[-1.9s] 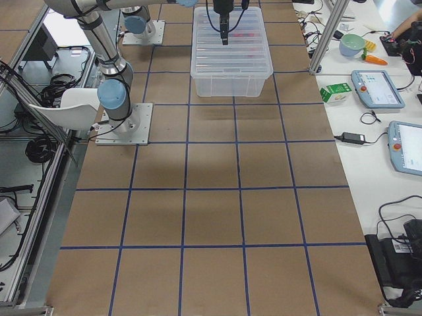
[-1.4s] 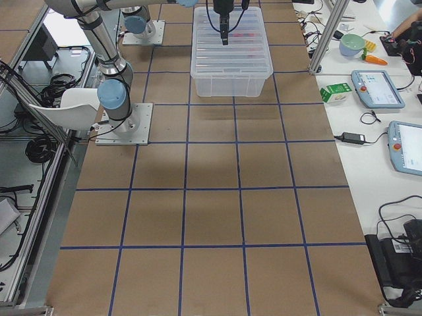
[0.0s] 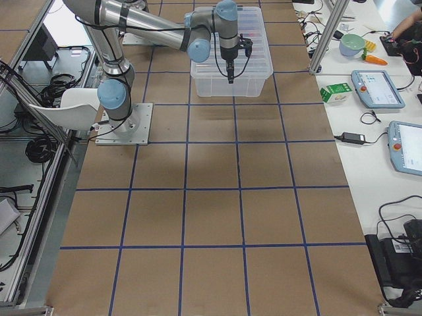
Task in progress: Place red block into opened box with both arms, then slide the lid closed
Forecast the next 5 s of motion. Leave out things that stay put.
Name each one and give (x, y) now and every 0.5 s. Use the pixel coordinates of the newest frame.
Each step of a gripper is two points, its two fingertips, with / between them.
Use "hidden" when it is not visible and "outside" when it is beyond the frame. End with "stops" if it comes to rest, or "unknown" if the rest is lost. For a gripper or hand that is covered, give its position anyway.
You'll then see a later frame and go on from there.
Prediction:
clear plastic box lid: (230, 41) (231, 43) (231, 45) (232, 51) (232, 56) (231, 60) (231, 65) (231, 67) stops
robot's left gripper: outside outside outside outside/(231, 6) (231, 9)/(230, 15) (230, 14)/(229, 20) (230, 19)/(228, 24) (231, 20)/(230, 22) (236, 6)/(235, 9) outside outside
robot's right gripper: (230, 70)/(231, 83) (230, 73)/(231, 86) (231, 79)/(233, 92) (232, 87)/(235, 100) (232, 93)/(236, 106) (232, 98)/(236, 112) (231, 103)/(235, 117) (230, 109)/(233, 123) (229, 108)/(233, 123) (227, 87)/(230, 102) (219, 65)/(221, 80)

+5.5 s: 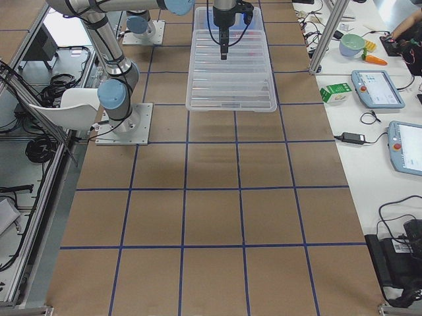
robot's left gripper: (231, 9)/(231, 11) (226, 21)/(225, 24) (225, 31)/(224, 33) (225, 36)/(225, 39) (225, 40)/(225, 42) (225, 42)/(224, 45) (225, 41)/(225, 46) (229, 32)/(229, 39) (229, 13)/(228, 21) outside/(223, 1) outside
robot's right gripper: (224, 46)/(224, 60) (225, 41)/(224, 53) (225, 42)/(224, 54) (225, 42)/(224, 54) (224, 42)/(224, 54) (224, 42)/(224, 54) (224, 41)/(224, 53) (223, 42)/(223, 54) (228, 52)/(229, 65) (226, 82)/(229, 97) (226, 112)/(230, 127)

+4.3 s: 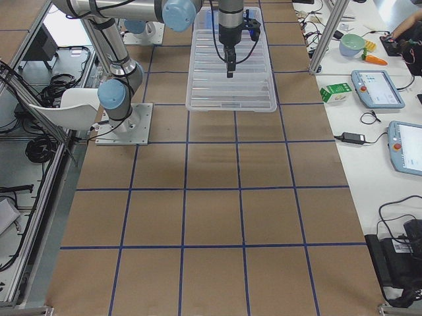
clear plastic box lid: (230, 70) (230, 70) (230, 70) (230, 69) (230, 64) (231, 59) (231, 53) (231, 46) (231, 42) stops
robot's left gripper: outside/(226, 7) outside outside/(213, 1) stops
robot's right gripper: (227, 67)/(230, 82) (226, 103)/(230, 119) (225, 115)/(229, 130) (224, 113)/(227, 129) (225, 108)/(226, 123) (226, 100)/(228, 114) (227, 91)/(230, 105) (227, 83)/(230, 97) (227, 80)/(230, 93) (228, 78)/(232, 91) (229, 65)/(233, 78)

